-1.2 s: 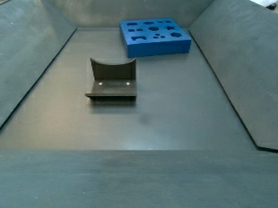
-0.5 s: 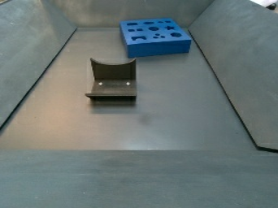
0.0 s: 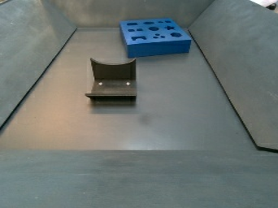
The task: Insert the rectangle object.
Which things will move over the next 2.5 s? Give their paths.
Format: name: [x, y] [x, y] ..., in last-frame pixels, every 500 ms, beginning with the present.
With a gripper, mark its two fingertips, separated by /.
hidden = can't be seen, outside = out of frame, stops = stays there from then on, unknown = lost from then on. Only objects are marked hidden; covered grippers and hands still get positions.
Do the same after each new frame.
light blue rectangular block: hidden hidden hidden [136, 3] [135, 6] [133, 10]
robot gripper: outside outside outside outside [136, 2]/[135, 1] [133, 7]/[132, 5]

